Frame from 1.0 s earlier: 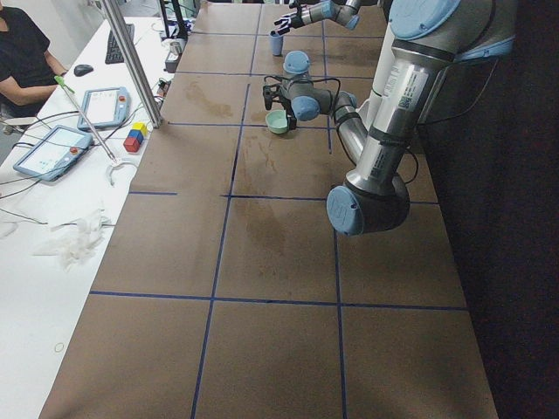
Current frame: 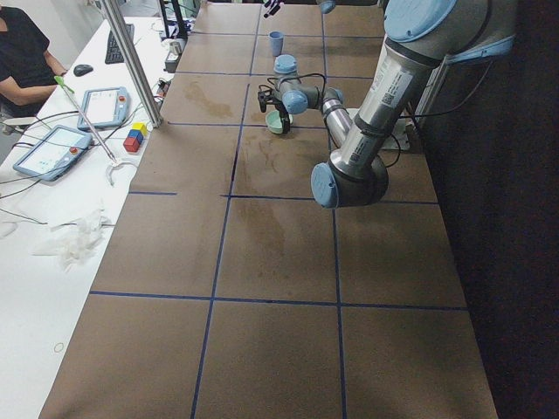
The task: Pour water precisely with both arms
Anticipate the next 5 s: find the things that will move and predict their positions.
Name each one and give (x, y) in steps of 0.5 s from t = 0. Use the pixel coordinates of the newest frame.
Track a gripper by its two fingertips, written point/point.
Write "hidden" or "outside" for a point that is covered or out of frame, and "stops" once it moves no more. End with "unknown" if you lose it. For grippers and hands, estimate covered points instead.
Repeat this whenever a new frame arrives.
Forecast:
light green bowl: (278, 122) (278, 122) (278, 122) (278, 122) (278, 121) (278, 120) (278, 121) (276, 130) (275, 139) (273, 146) hidden
robot's left gripper: (286, 133)/(282, 118) (285, 137)/(283, 125) (285, 135)/(283, 128) (284, 135)/(283, 130) (284, 135)/(283, 131) (283, 131)/(283, 130) (284, 128)/(284, 128) (283, 133)/(283, 133) (279, 149)/(279, 148) (277, 170)/(277, 170) (274, 195)/(274, 195)
robot's right gripper: (264, 17)/(264, 7) (268, 4)/outside outside outside outside outside outside outside outside (289, 2)/outside (291, 4)/outside

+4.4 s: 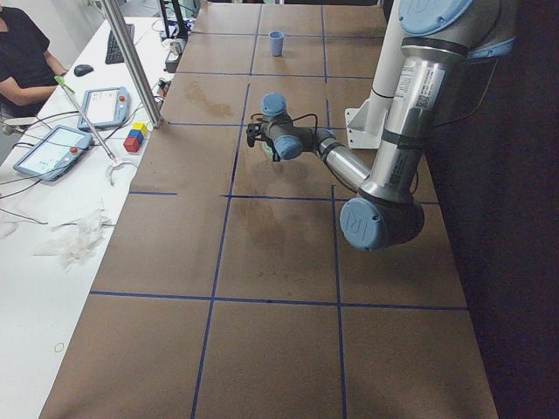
light green bowl: (273, 146) hidden hidden hidden hidden hidden (272, 242) stops
robot's left gripper: (278, 164)/(278, 164) (275, 189)/(275, 188) (271, 217)/(271, 216) (269, 239)/(269, 239) (270, 251)/(270, 251) (268, 257)/(269, 251) (249, 255)/(254, 231) (241, 256)/(248, 230) (237, 276)/(248, 247) (250, 289)/(260, 260) (265, 298)/(273, 267)
robot's right gripper: (287, 1)/outside (291, 4)/outside (292, 4)/outside (293, 3)/outside (294, 2)/outside (294, 2)/outside (294, 3)/outside outside stops

